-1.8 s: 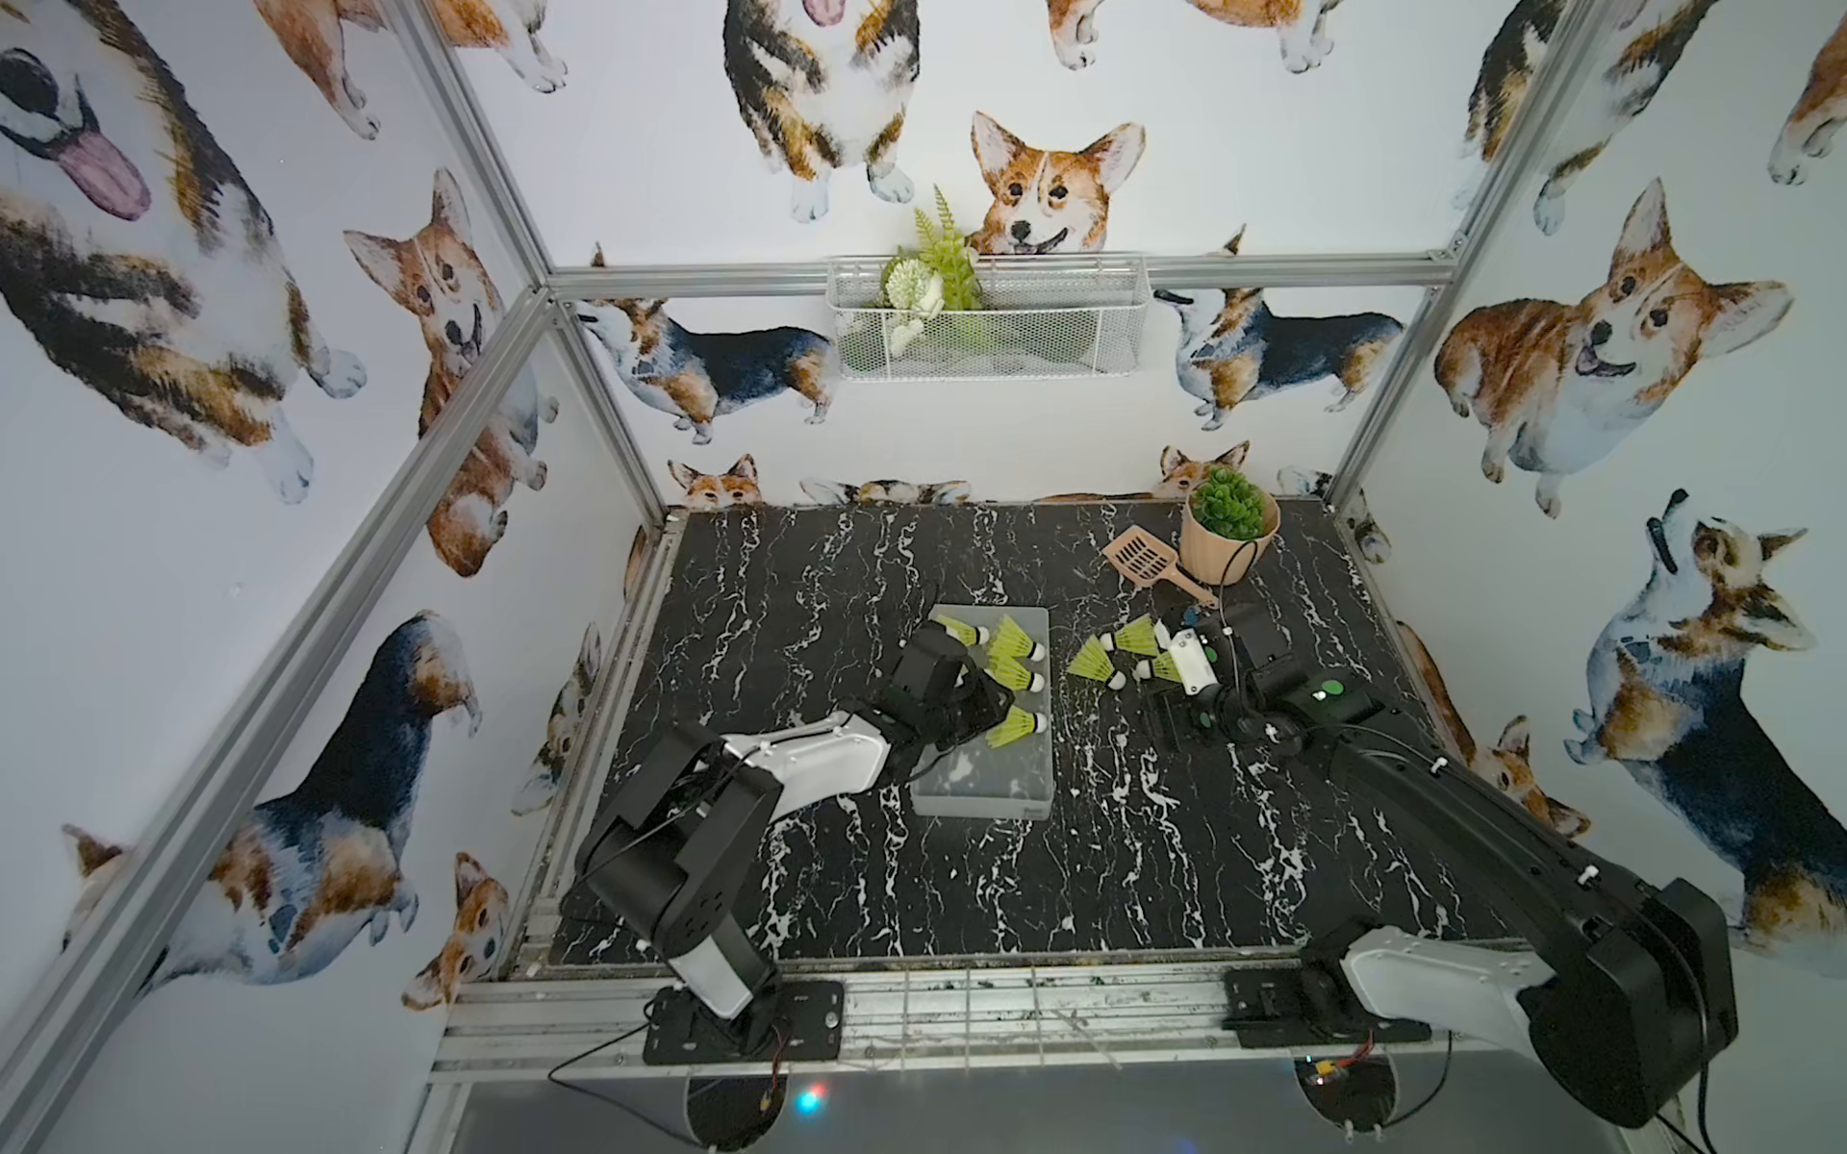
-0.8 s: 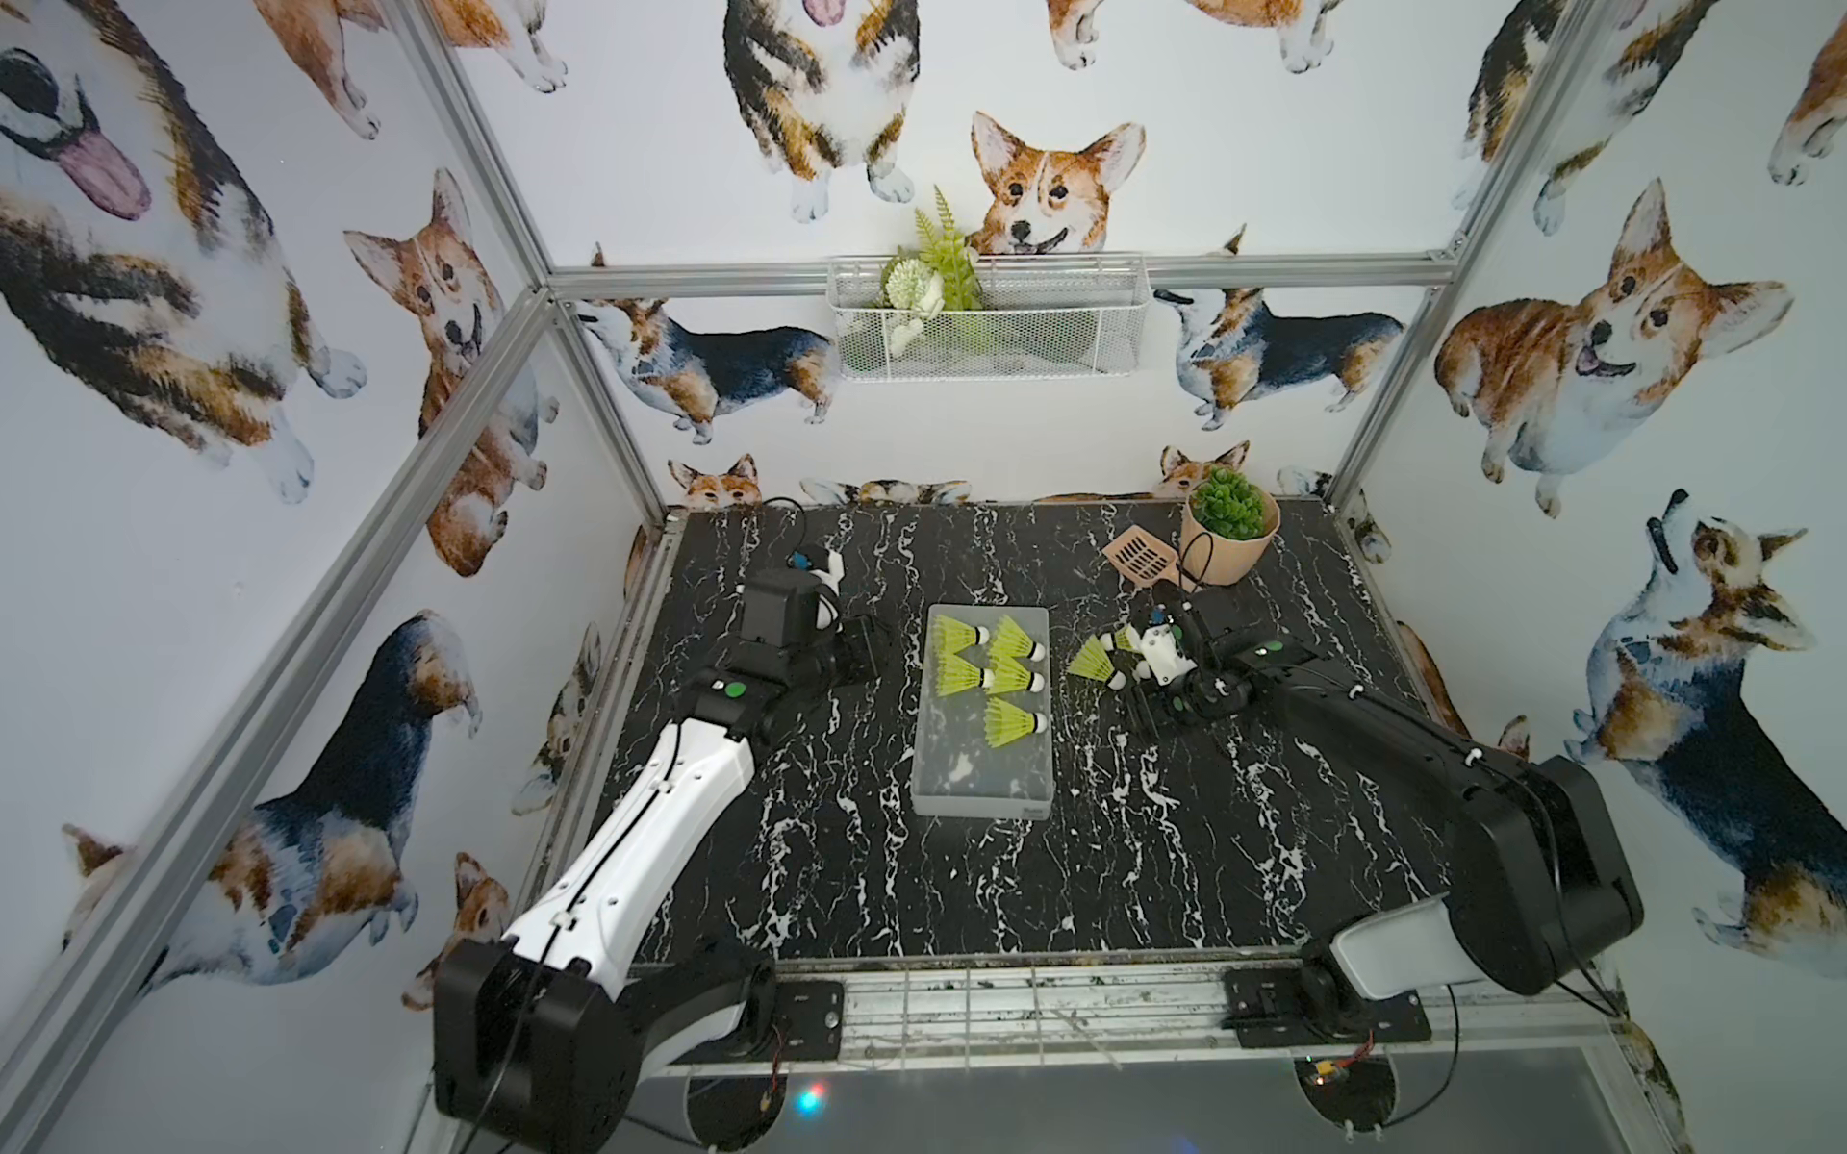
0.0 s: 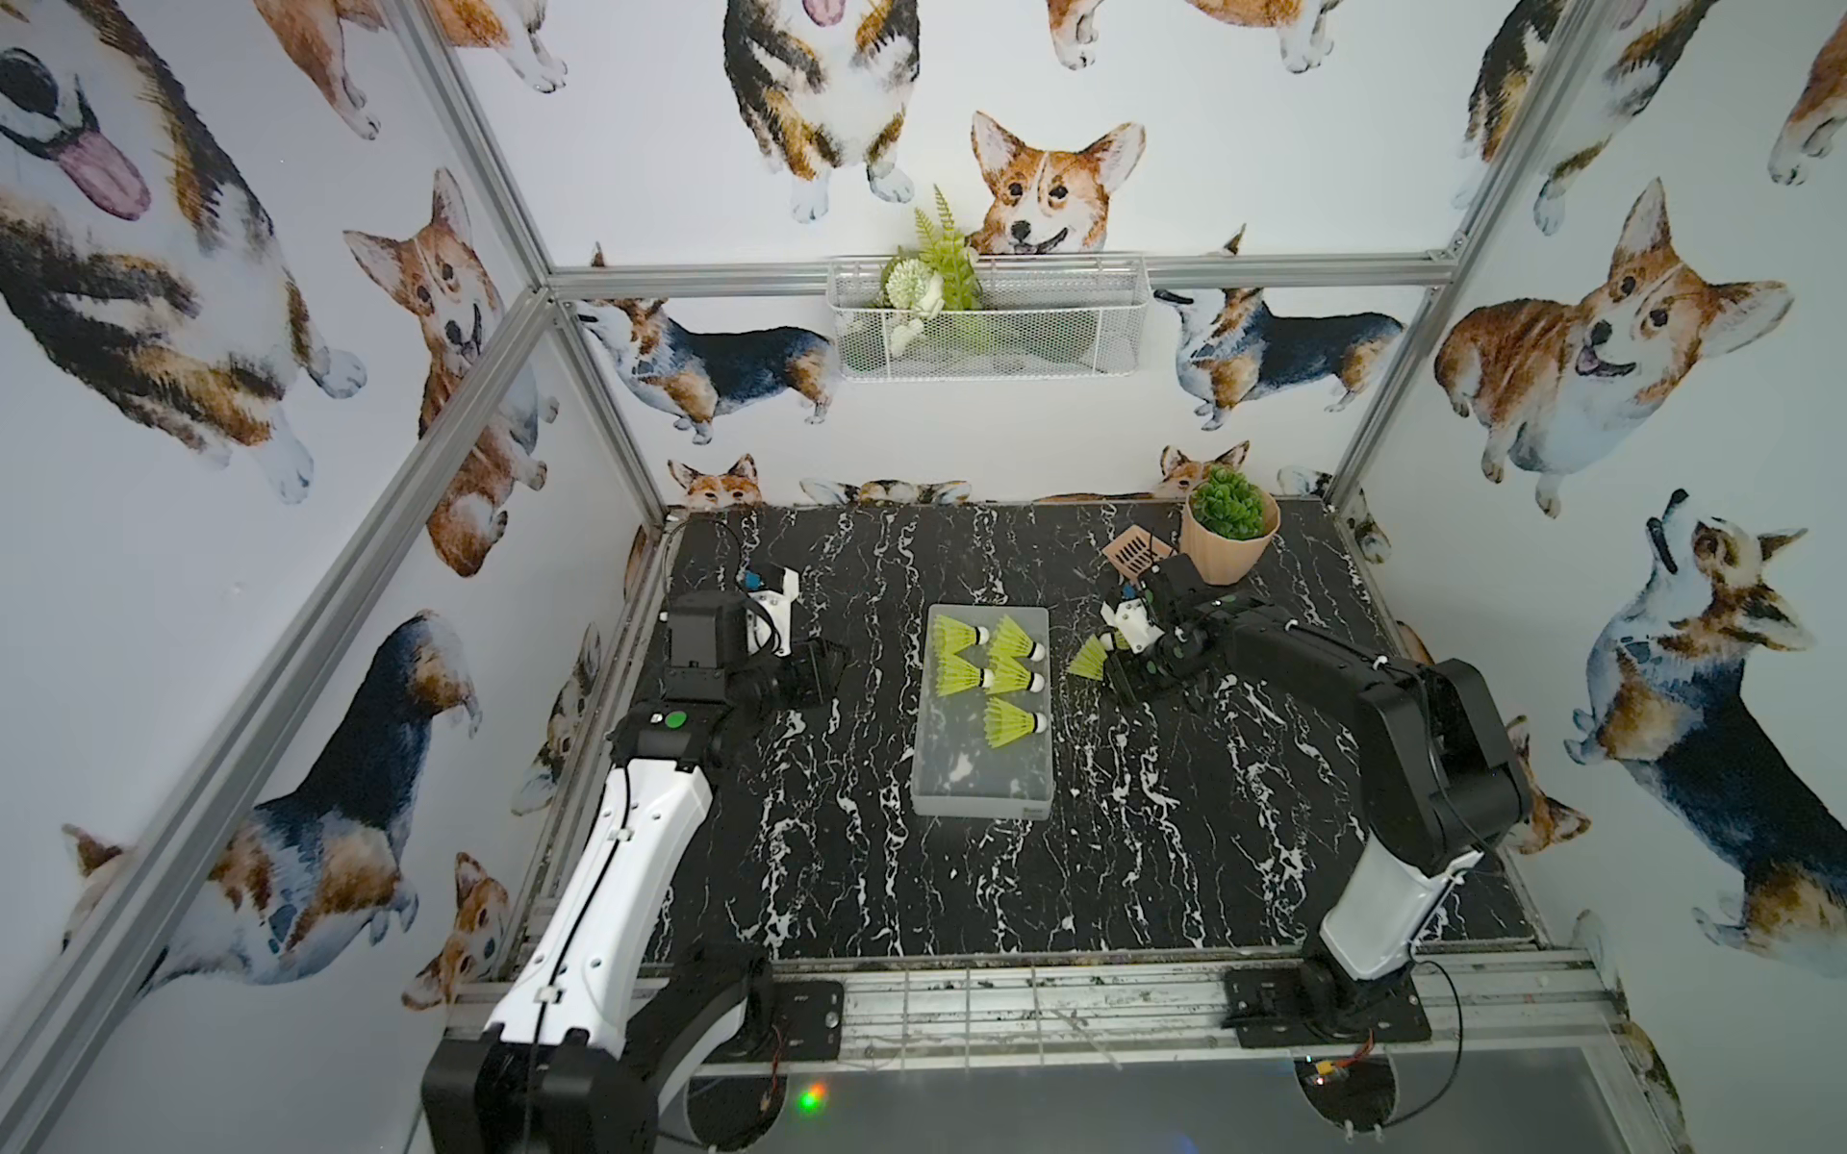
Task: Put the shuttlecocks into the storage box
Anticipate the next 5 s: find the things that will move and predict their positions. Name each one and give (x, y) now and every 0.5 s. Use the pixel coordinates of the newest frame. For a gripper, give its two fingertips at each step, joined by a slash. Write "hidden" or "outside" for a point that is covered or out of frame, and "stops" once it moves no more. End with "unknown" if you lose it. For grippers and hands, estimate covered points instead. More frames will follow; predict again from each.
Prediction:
yellow shuttlecock: (1097, 664) (1097, 664) (1097, 664) (1096, 663) (1096, 656) (1096, 648) (1089, 656) (1081, 665) (1073, 669) (1037, 672) (972, 682)
left gripper: (849, 652)/(846, 681) (843, 652)/(840, 684) (843, 652)/(840, 684) (846, 652)/(842, 684) (860, 652)/(854, 684) (955, 647)/(944, 676) (1045, 647)/(1035, 668) (1072, 654)/(1064, 666) (1067, 658)/(1061, 666) (1033, 659)/(1027, 667) (972, 670)/(966, 680)
right gripper: (1105, 669)/(1120, 698) (1100, 655)/(1111, 684) (1100, 658)/(1111, 681) (1104, 663)/(1112, 677) (1111, 657)/(1117, 672) (1115, 652)/(1121, 665) (1108, 663)/(1113, 674) (1098, 673)/(1105, 687) (1094, 680)/(1107, 703) (1101, 691)/(1118, 721) (1124, 703)/(1138, 735)

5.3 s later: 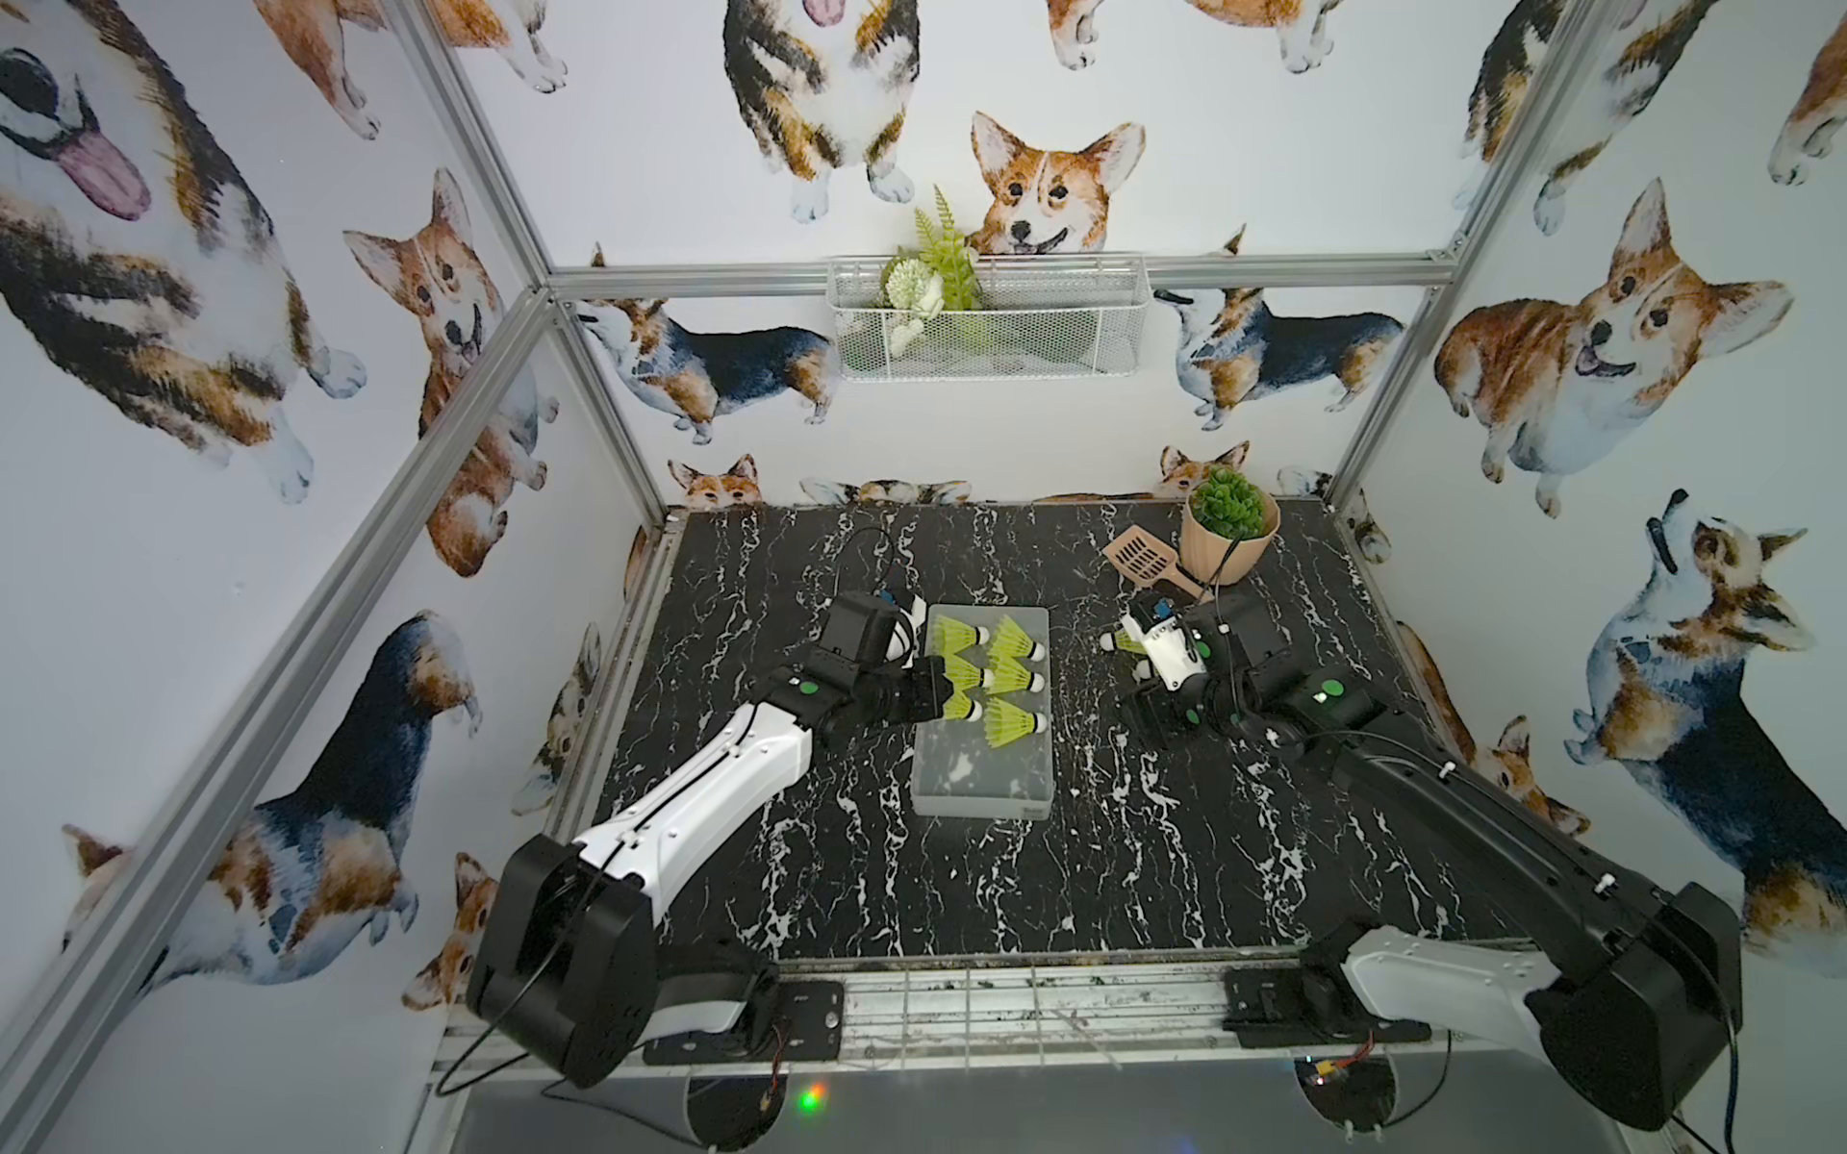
left gripper: (952, 690)/(947, 701) (959, 701)/(953, 710) (964, 701)/(959, 713) (966, 704)/(961, 715) (964, 709)/(956, 725) (961, 705)/(953, 730) (961, 695)/(952, 724) (872, 661)/(869, 690) (854, 652)/(851, 681) stops
right gripper: (1126, 707)/(1140, 739) (1126, 707)/(1140, 739) (1126, 707)/(1140, 739) (1126, 709)/(1140, 741) (1126, 710)/(1140, 741) (1126, 710)/(1140, 741) (1137, 710)/(1151, 739) (1189, 698)/(1201, 730) (1177, 672)/(1186, 704) (1186, 656)/(1190, 677) (1186, 667)/(1191, 684)

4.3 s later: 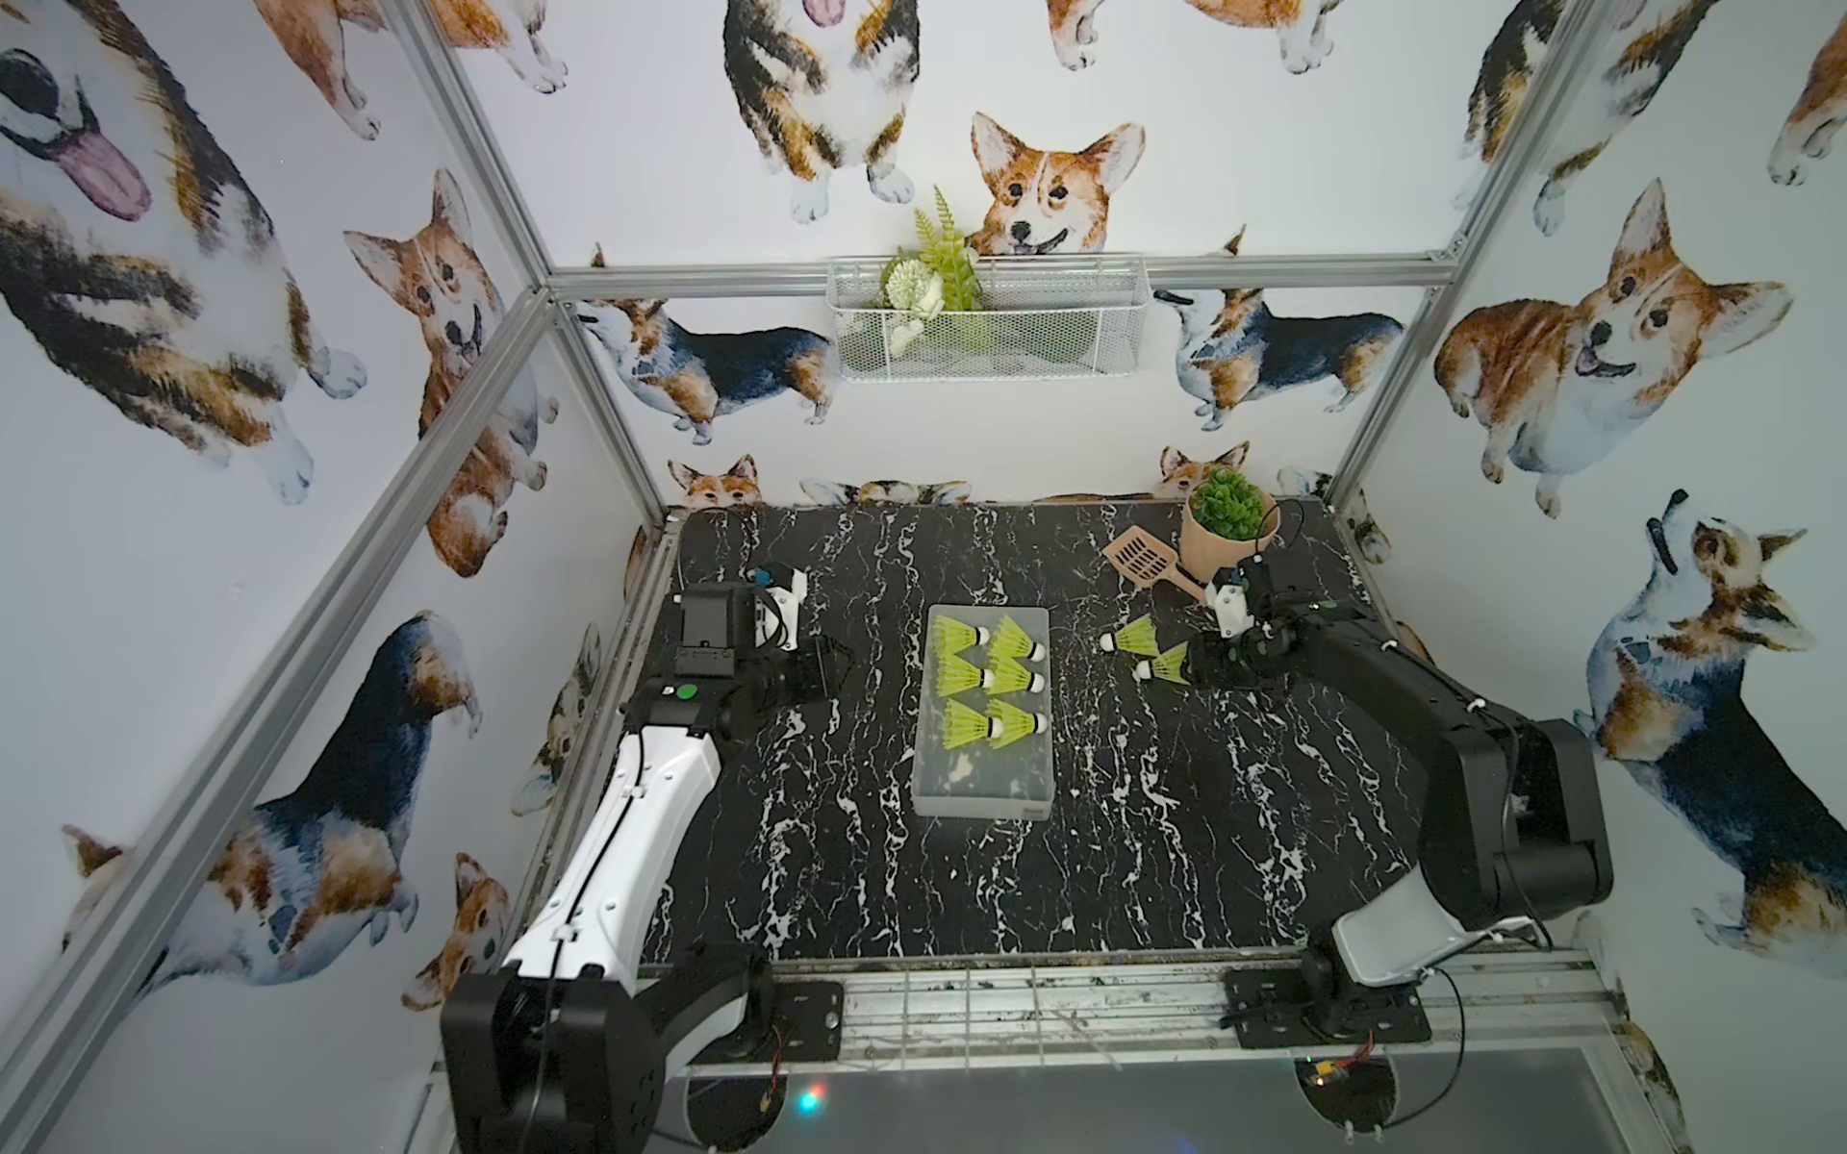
yellow shuttlecock: (1166, 664) (1168, 676) (1171, 688) (1159, 715) (1135, 752) (1128, 767) (1128, 767) (1126, 765) (1109, 748) (1089, 740) (1085, 739)
right gripper: (1186, 652)/(1189, 675) (1186, 663)/(1190, 681) (1186, 674)/(1191, 687) (1165, 701)/(1172, 713) (1139, 733)/(1149, 744) (1138, 735)/(1150, 750) (1143, 728)/(1156, 752) (1128, 764)/(1137, 790) (1124, 736)/(1132, 762) (1118, 716)/(1127, 742) (1094, 731)/(1103, 757)

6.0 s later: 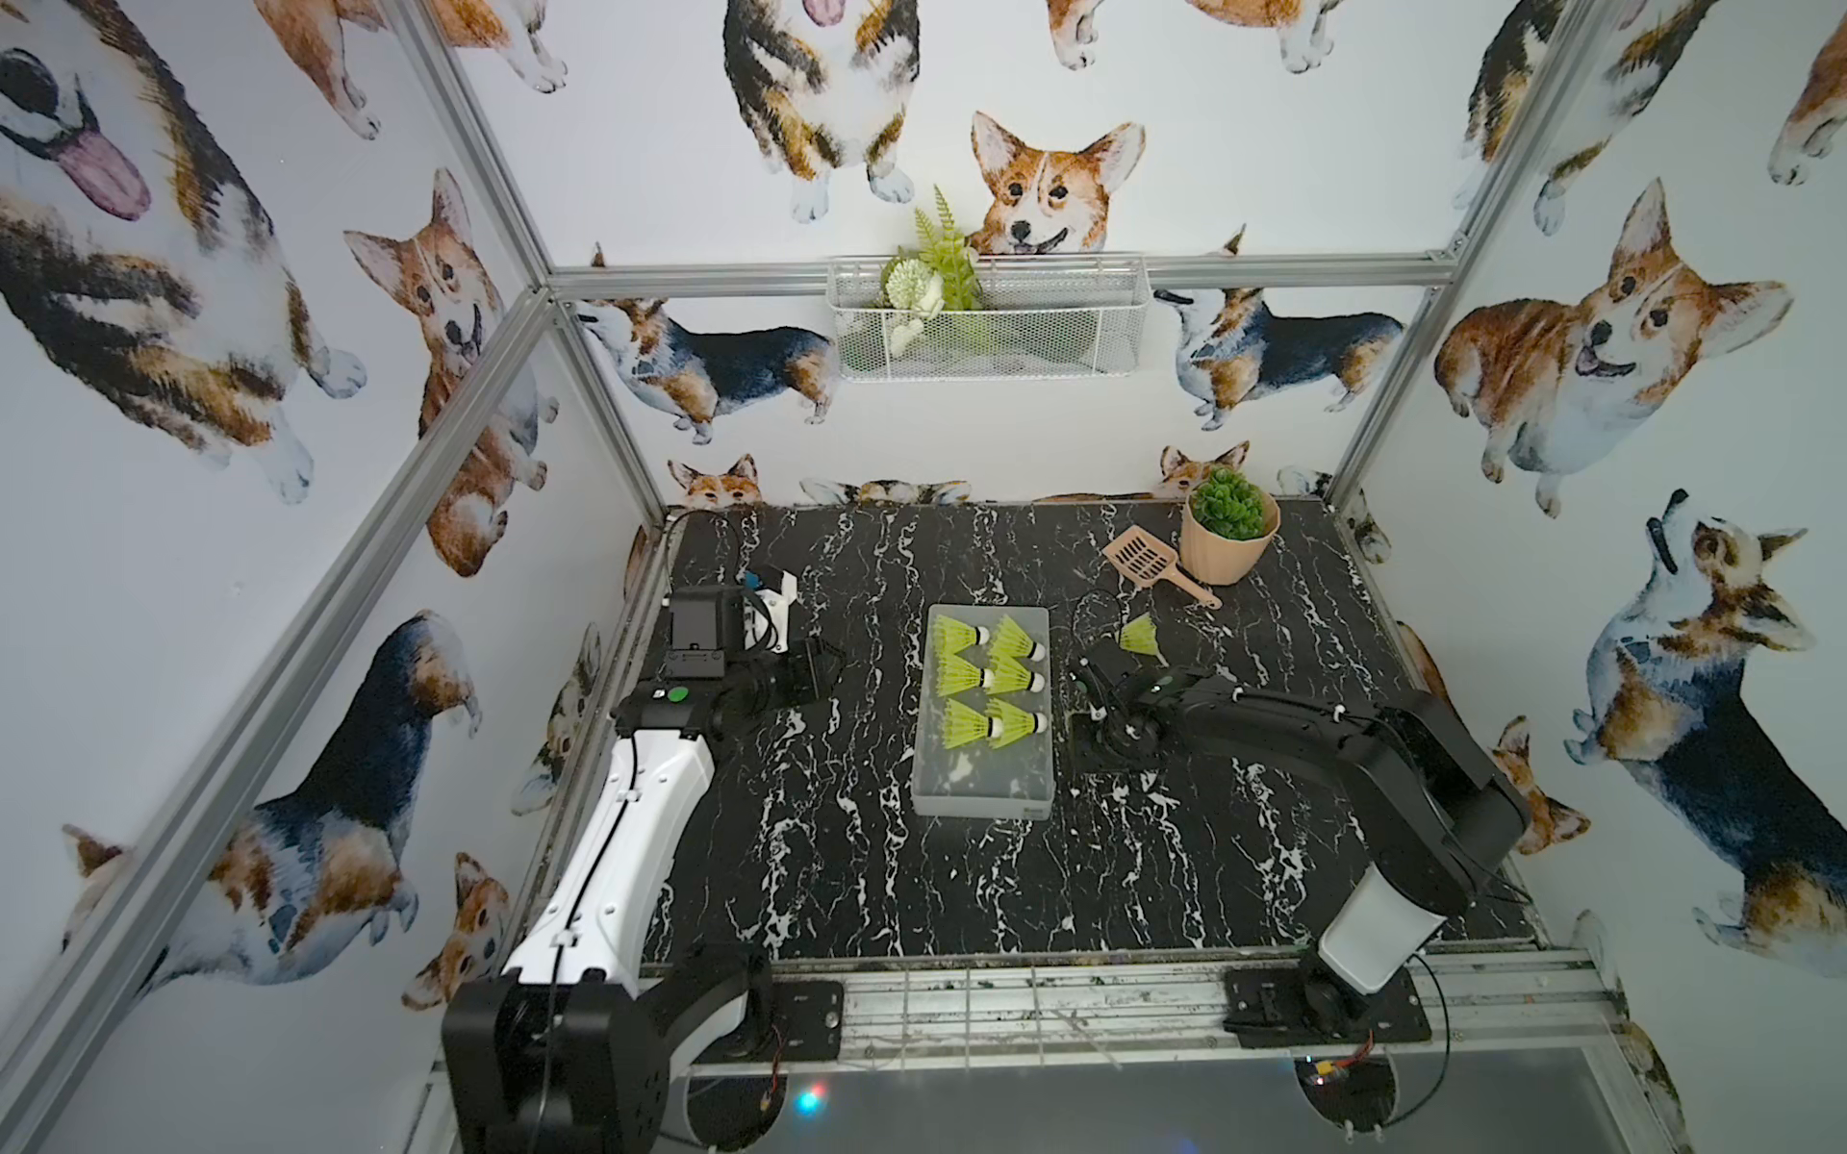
yellow shuttlecock: (1085, 730) (1097, 718) (1081, 716) (1066, 715) (1050, 713) (1043, 718) (1036, 724) (1009, 745) (996, 759) (1007, 771) (1012, 780)
left gripper: (843, 655)/(840, 684) (843, 655)/(840, 684) (915, 669)/(909, 693) (987, 684)/(978, 703) (1059, 698)/(1048, 713) (1050, 700)/(1040, 713) (1042, 701)/(1033, 713) (1007, 724)/(998, 737) (991, 739)/(982, 754) (1001, 753)/(993, 767) (1009, 763)/(998, 780)
right gripper: (1076, 724)/(1088, 750) (1091, 724)/(1100, 741) (1083, 724)/(1093, 741) (1075, 724)/(1086, 741) (1068, 724)/(1079, 741) (1074, 723)/(1089, 747) (1079, 721)/(1100, 753) (1108, 719)/(1126, 751) stops

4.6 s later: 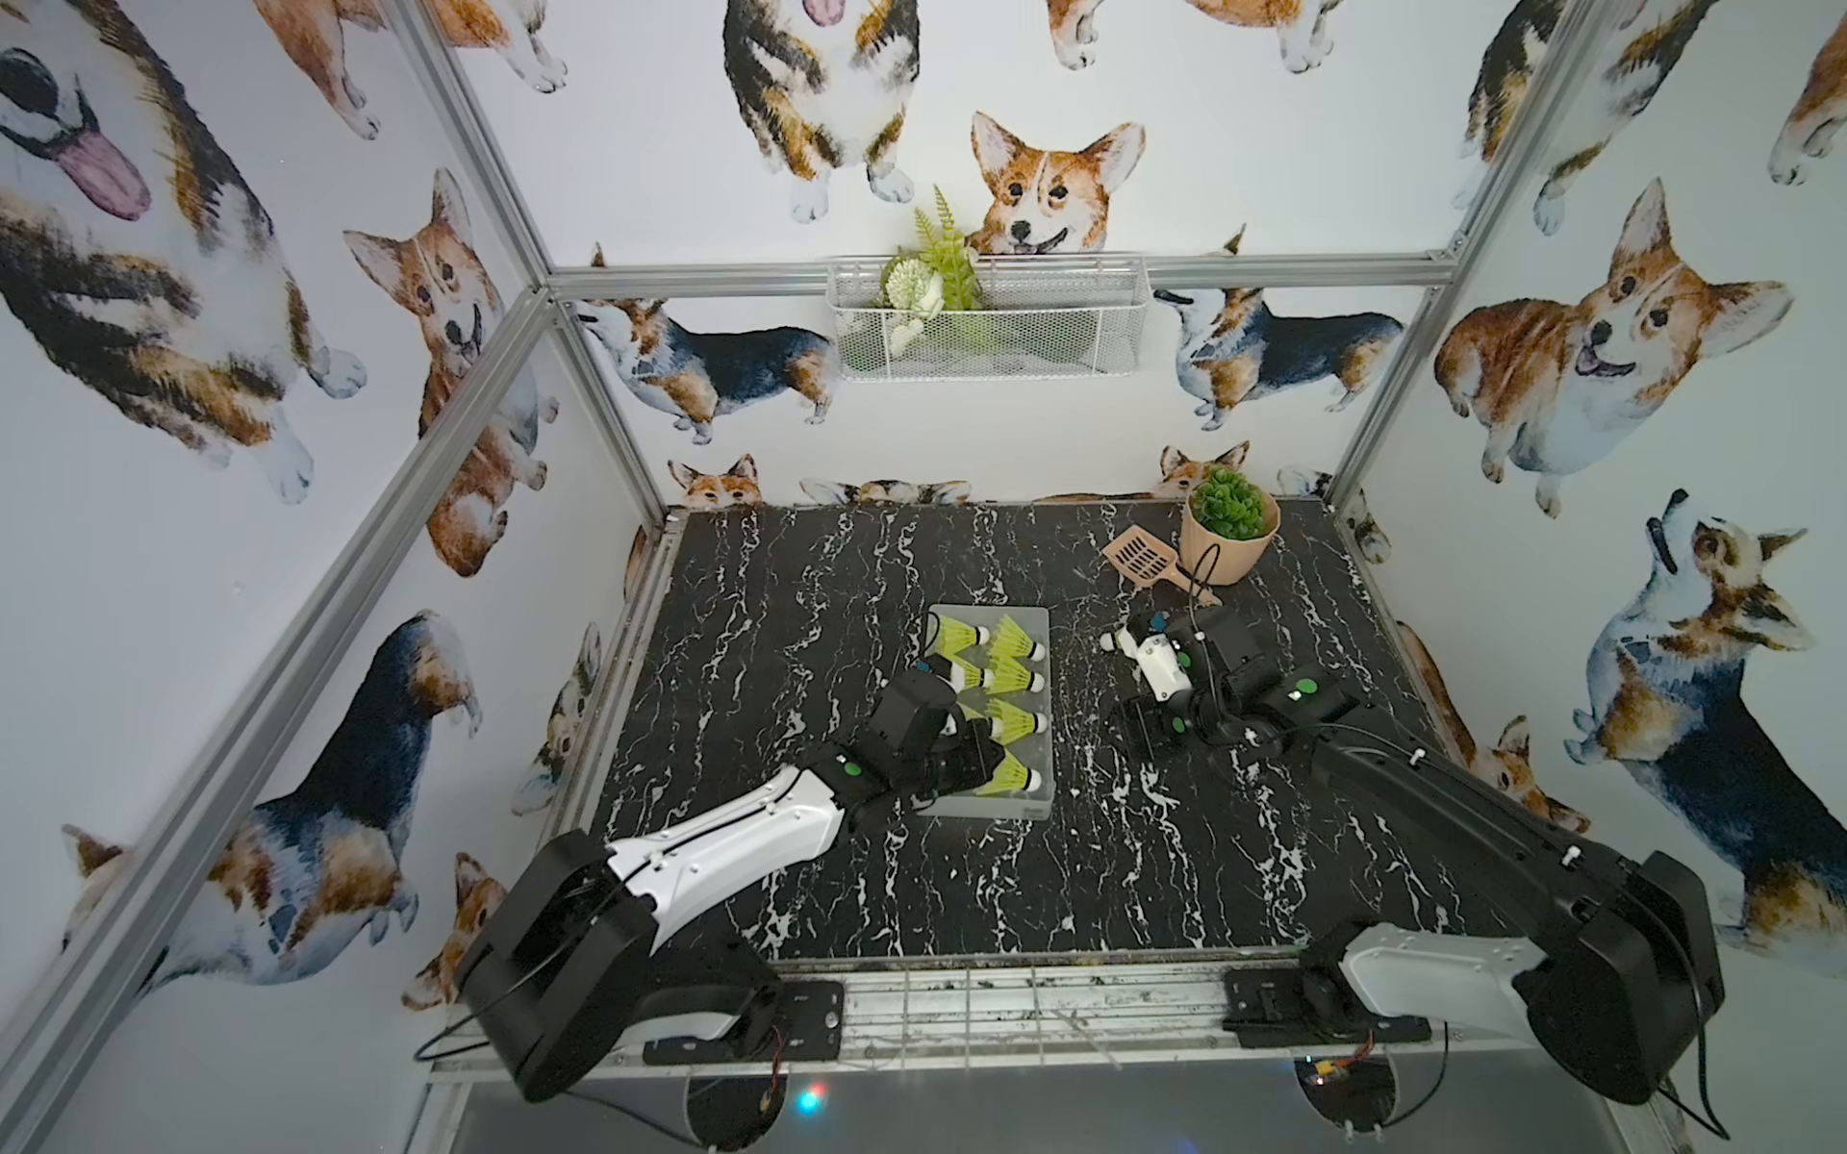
yellow shuttlecock: (1131, 638) (1131, 638) (1131, 638) (1131, 638) (1131, 638) (1131, 638) (1131, 638) (1131, 640) (1131, 650) (1128, 695) (1126, 741)
left gripper: (1004, 756)/(996, 770) (1010, 765)/(998, 782) (1012, 767)/(1000, 790) (1013, 770)/(1001, 799) (976, 734)/(967, 765) (938, 698)/(932, 732) (911, 674)/(906, 708) (891, 659)/(887, 691) (874, 646)/(871, 678) stops
right gripper: (1117, 718)/(1134, 750) (1117, 721)/(1134, 753) (1117, 721)/(1134, 753) (1117, 721)/(1134, 753) (1131, 700)/(1145, 731) (1146, 678)/(1156, 710) (1149, 656)/(1159, 683) (1146, 635)/(1156, 653) (1142, 627)/(1153, 639) (1136, 675)/(1147, 687) (1130, 723)/(1141, 735)

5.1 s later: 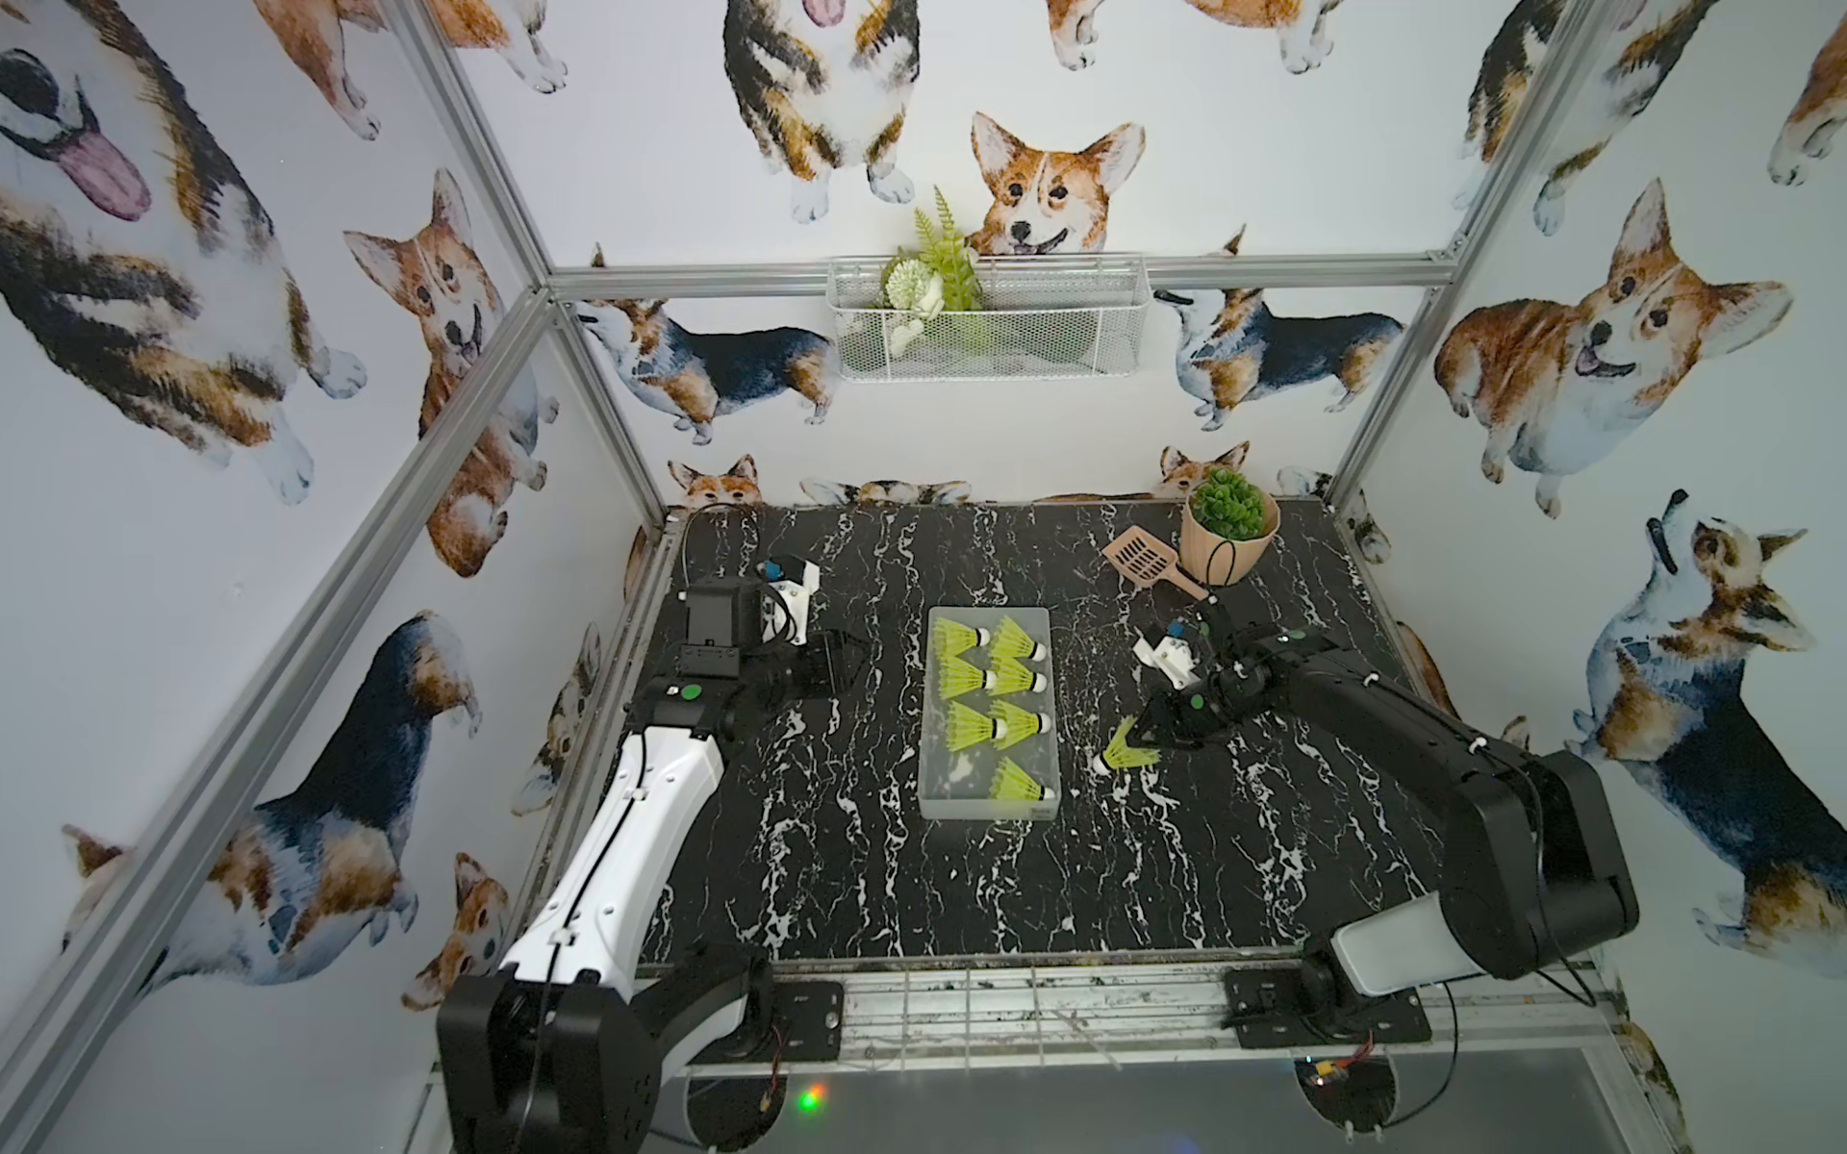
yellow shuttlecock: (1126, 750) (1141, 774) (1145, 779) (1143, 776) (1125, 761) (1100, 746) (1092, 742) (1091, 733) (1092, 715) (1077, 689) (1056, 699)
left gripper: (866, 643)/(863, 675) (866, 643)/(863, 675) (866, 643)/(863, 675) (863, 643)/(860, 675) (860, 643)/(858, 675) (858, 643)/(855, 675) (857, 643)/(854, 675) (857, 643)/(854, 675) (860, 643)/(857, 675) (962, 658)/(949, 684) (1037, 685)/(1019, 706)
right gripper: (1128, 733)/(1140, 744) (1146, 746)/(1157, 758) (1154, 750)/(1168, 769) (1152, 773)/(1161, 798) (1137, 751)/(1145, 777) (1124, 725)/(1133, 751) (1095, 735)/(1103, 761) (1088, 731)/(1097, 753) (1092, 718)/(1100, 734) (1086, 701)/(1095, 716) (1072, 711)/(1082, 725)

